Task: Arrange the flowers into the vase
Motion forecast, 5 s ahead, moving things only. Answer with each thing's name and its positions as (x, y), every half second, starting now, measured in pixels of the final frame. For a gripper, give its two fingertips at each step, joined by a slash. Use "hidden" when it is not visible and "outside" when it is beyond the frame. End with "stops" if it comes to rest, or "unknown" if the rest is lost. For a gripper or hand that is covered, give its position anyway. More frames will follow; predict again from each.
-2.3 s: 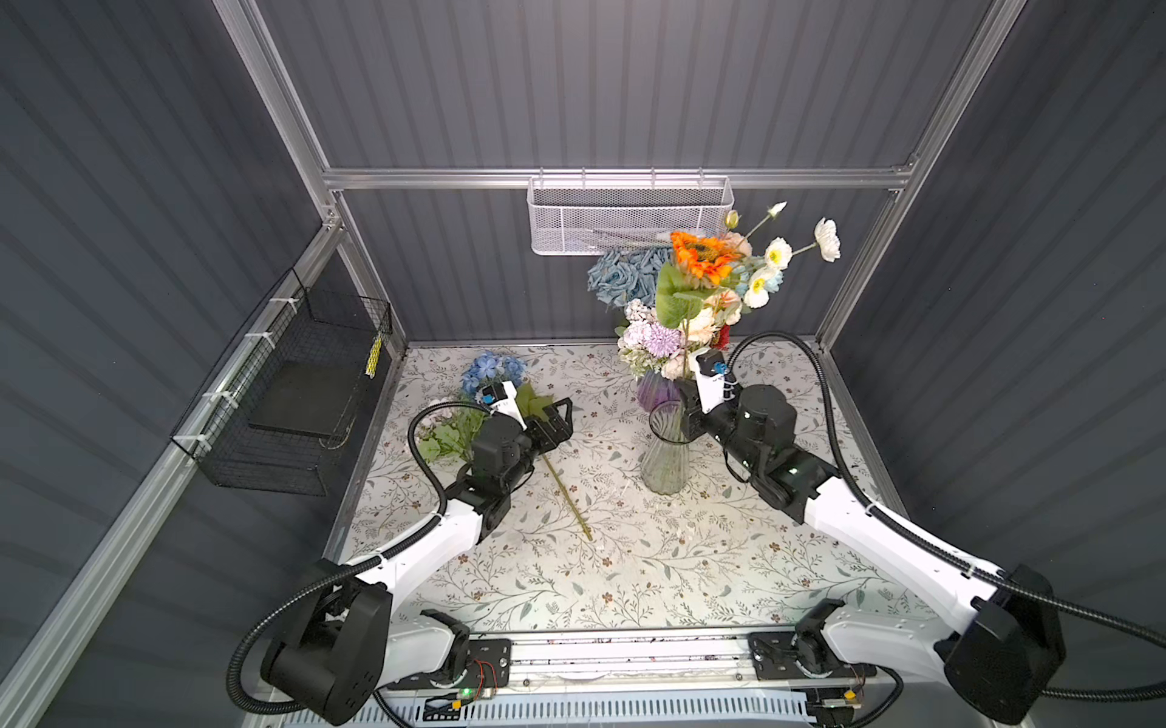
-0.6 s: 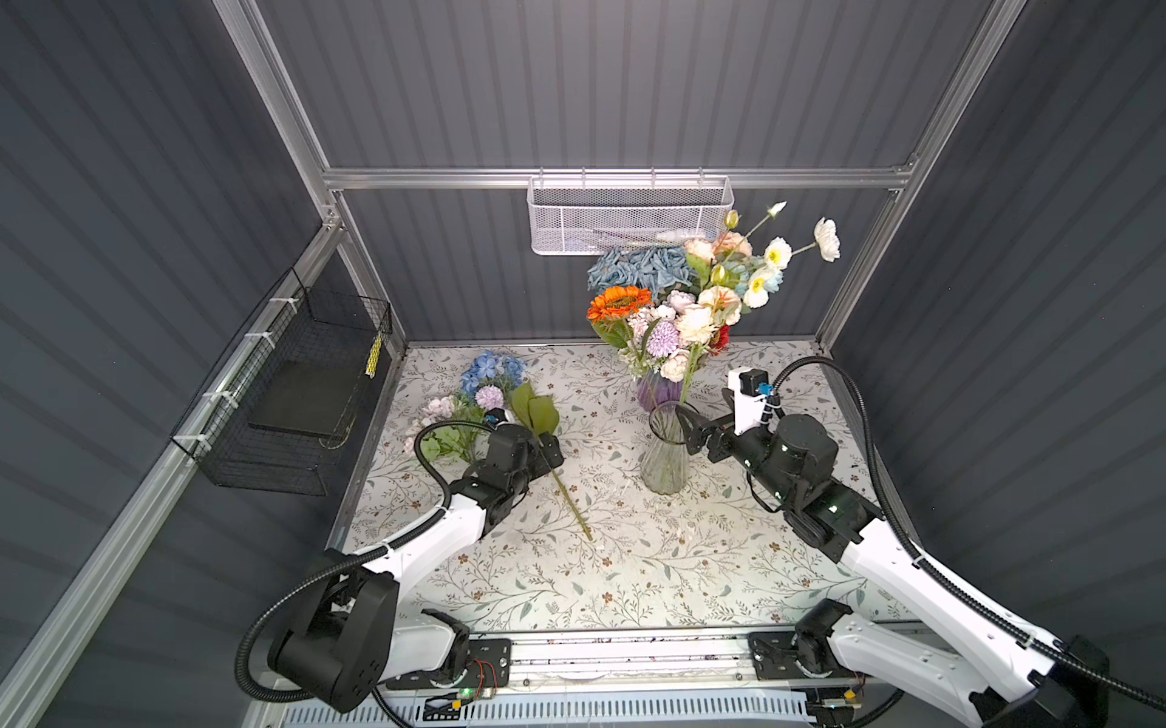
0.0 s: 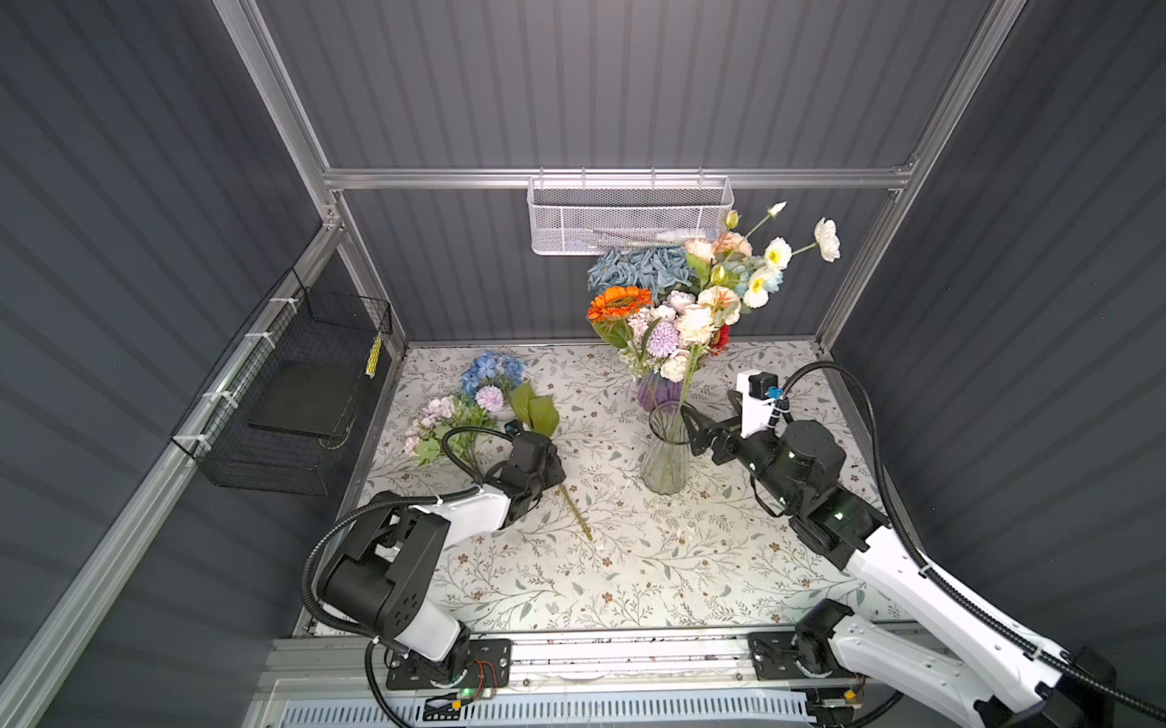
blue hydrangea stem: (517, 415) (525, 414) (531, 400) (529, 356) (553, 307) (629, 292) (664, 293) (691, 288) (756, 280) (758, 248) (729, 283)
robot's left gripper: (539, 468)/(559, 459) (548, 463)/(552, 461) (549, 455)/(551, 454) (542, 416)/(545, 415) (573, 402)/(576, 403) (614, 418)/(617, 420) (620, 421)/(633, 430) (579, 404)/(628, 426) (552, 398)/(599, 405) (554, 405)/(599, 408) (558, 410)/(602, 412)
robot's right gripper: (683, 407)/(728, 393) (690, 406)/(735, 393) (691, 406)/(736, 392) (678, 410)/(719, 392) (626, 421)/(654, 399) (609, 409)/(622, 397) (606, 404)/(608, 402) (633, 396)/(635, 393) (692, 379)/(697, 376) (696, 338)/(701, 335) (679, 367)/(683, 365)

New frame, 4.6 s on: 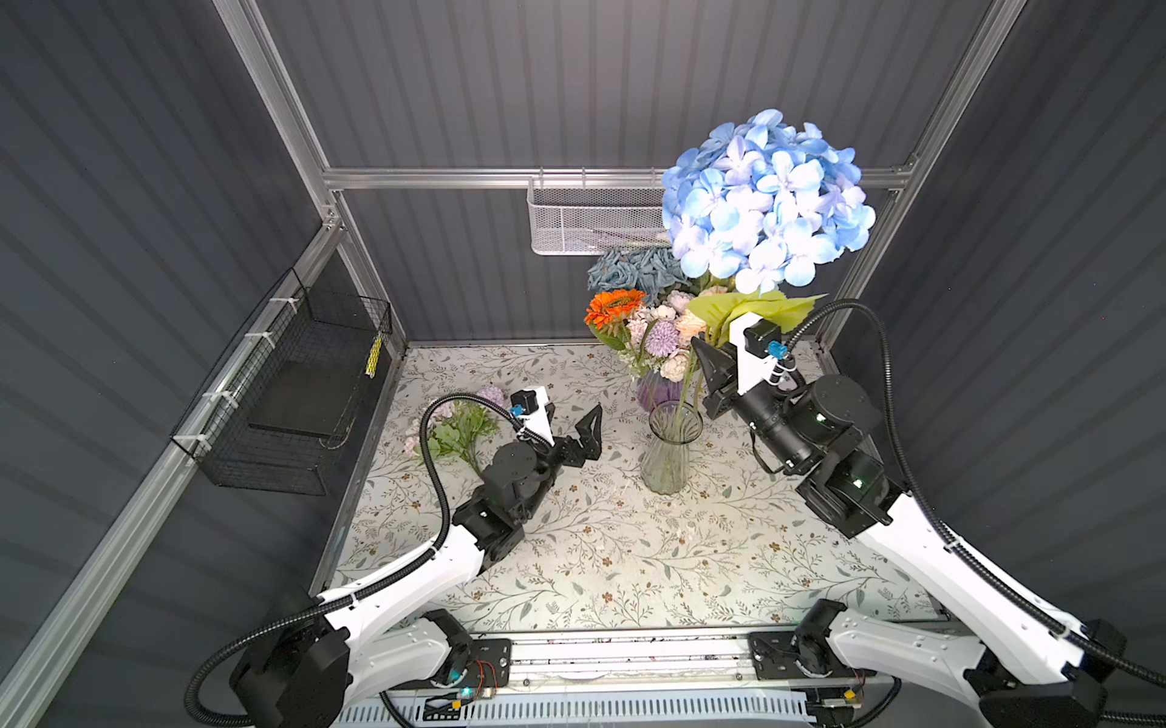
blue hydrangea stem: (758, 244) (724, 289) (691, 335) (687, 339) stops
pale pink flower bunch: (455, 431) (455, 431) (455, 431) (455, 431) (455, 431) (455, 431) (455, 431) (454, 431) (452, 405) (475, 354) (531, 342)
robot's left gripper: (554, 405)/(599, 408) (559, 411)/(603, 413) (558, 410)/(602, 412) (539, 408)/(583, 405) (476, 440)/(513, 416) (467, 479)/(496, 457) (464, 484)/(487, 467) (473, 465)/(477, 462) (474, 445)/(476, 444) (503, 388)/(505, 387) (547, 372)/(549, 373)
robot's right gripper: (694, 338)/(699, 335) (677, 373)/(681, 371) (668, 409)/(672, 407) (666, 414)/(686, 406) (686, 408)/(728, 394) (696, 407)/(743, 395) (703, 405)/(752, 394) (703, 406)/(751, 395) (699, 405)/(746, 393) (685, 407)/(727, 390) (651, 411)/(667, 395)

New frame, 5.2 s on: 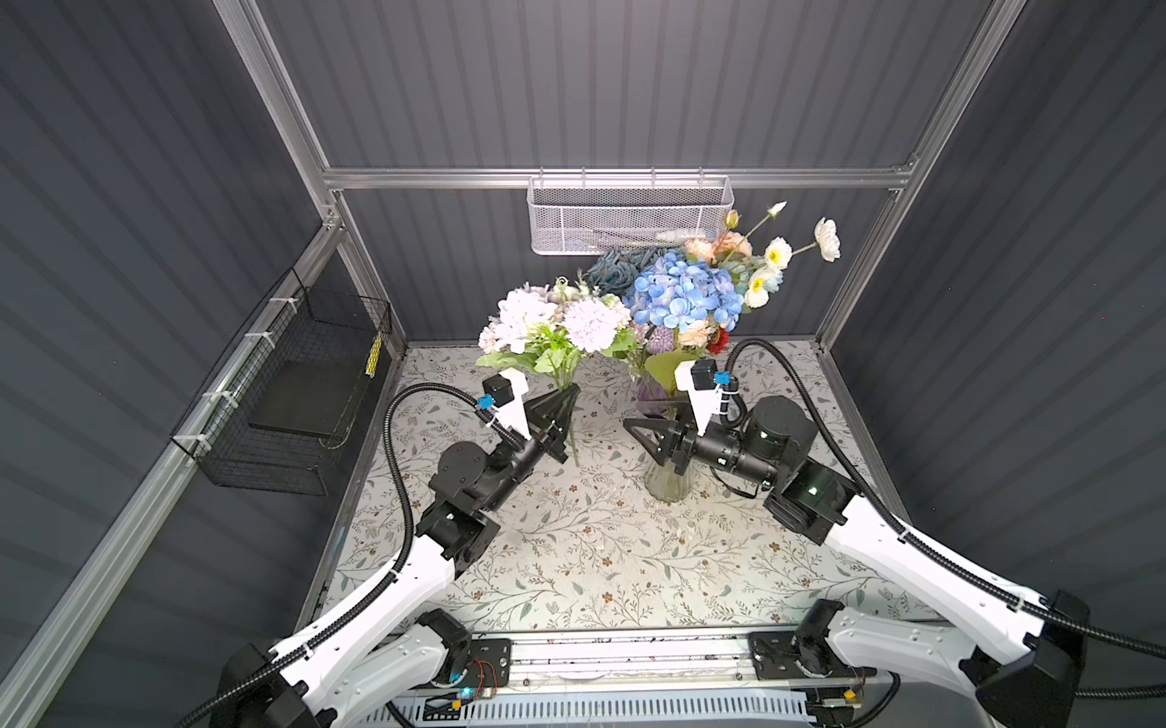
pale pink flower bunch: (557, 344) (598, 357) (601, 359) (629, 366) (677, 377) (678, 395) (681, 380) (687, 389) (665, 417) (663, 419) (667, 432)
robot's left gripper: (574, 385)/(576, 386) (613, 400)/(615, 402) (618, 400)/(620, 401) (609, 392)/(649, 428) (579, 398)/(623, 422) (596, 410)/(640, 430) (618, 407)/(659, 431) (626, 406)/(667, 431) (627, 404)/(668, 429) (627, 404)/(668, 429) (592, 393)/(637, 410)
robot's right gripper: (625, 422)/(637, 405) (598, 438)/(607, 422) (600, 433)/(601, 431) (610, 422)/(611, 420) (659, 411)/(660, 409) (673, 420)/(675, 418) (682, 409)/(685, 407) (678, 422)/(680, 420) (669, 433)/(686, 423) (669, 432)/(688, 422) (681, 436)/(700, 428)

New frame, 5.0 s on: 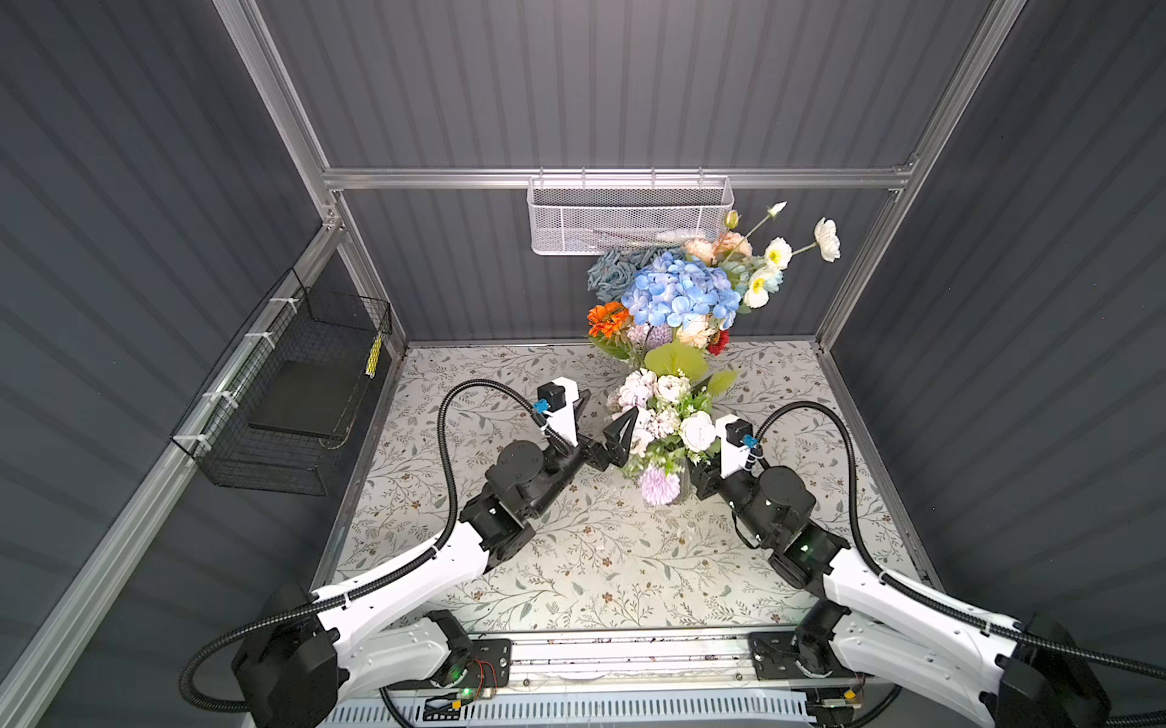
orange gerbera flower: (625, 355) (627, 355) (627, 355) (628, 351) (624, 348) (588, 343) (551, 336) (531, 330) (511, 323) stops
blue hydrangea stem: (680, 337) (683, 337) (683, 337) (685, 335) (680, 330) (643, 330) (604, 326) (583, 318) (562, 310) stops
pale pink flower bunch: (667, 433) (670, 433) (670, 435) (668, 433) (663, 428) (628, 423) (591, 415) (570, 407) (549, 400) stops
clear glass vase: (670, 457) (670, 457) (670, 457) (670, 457) (666, 452) (635, 448) (602, 443) (584, 437) (565, 430) stops
cream and peach flower stem: (696, 355) (696, 355) (696, 355) (699, 351) (697, 348) (678, 347) (650, 343) (628, 337) (606, 330) stops
robot's left gripper: (589, 392)/(634, 408) (569, 389)/(612, 395) (539, 394)/(580, 387) (535, 397)/(576, 390) (529, 398)/(569, 390) (506, 403)/(549, 392) (478, 417)/(521, 401) (473, 419)/(516, 402) (450, 427)/(494, 406) (423, 447)/(466, 418) (429, 458)/(474, 442)
robot's right gripper: (682, 438)/(701, 430) (699, 451)/(732, 440) (679, 485)/(719, 464) (659, 469)/(698, 446) (658, 448)/(684, 434) (620, 444)/(644, 428) (571, 433)/(594, 415) (542, 419)/(565, 401) (545, 431)/(580, 402) (597, 453)/(635, 425) (709, 407)/(758, 404)

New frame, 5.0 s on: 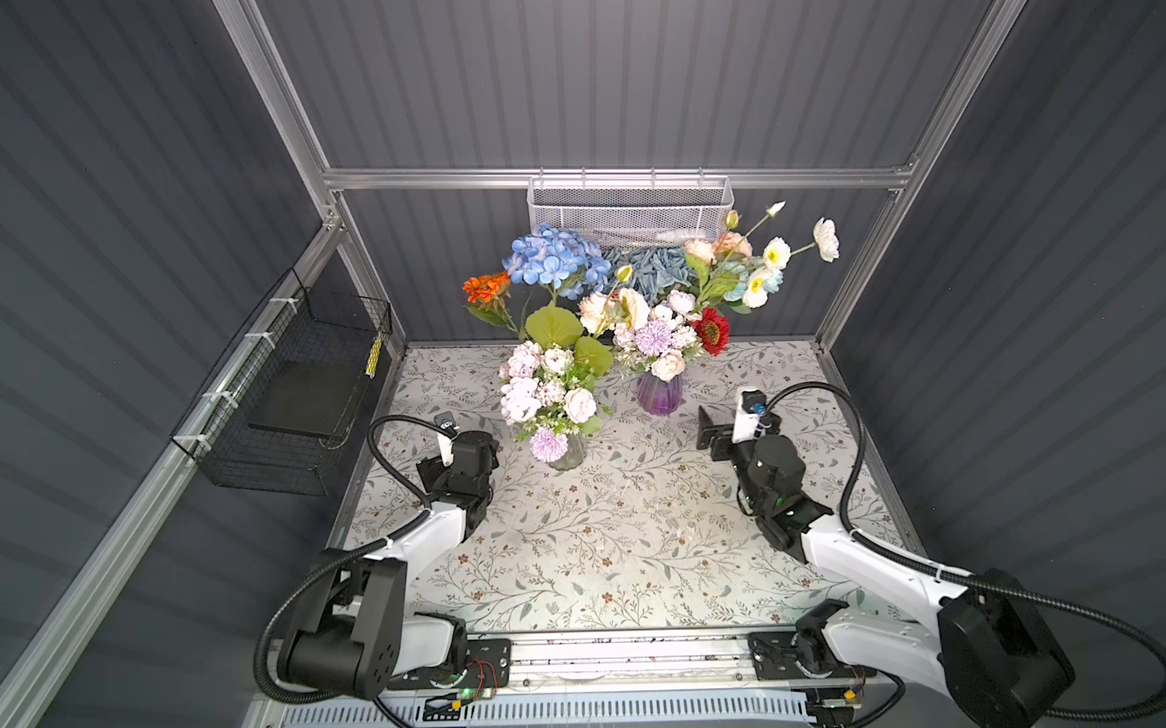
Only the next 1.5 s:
robot's left gripper: (428, 459)/(473, 442) (446, 452)/(490, 446) stops
robot's right gripper: (700, 408)/(748, 403) (769, 437)/(816, 446) (763, 433)/(808, 440) (761, 430)/(805, 437)

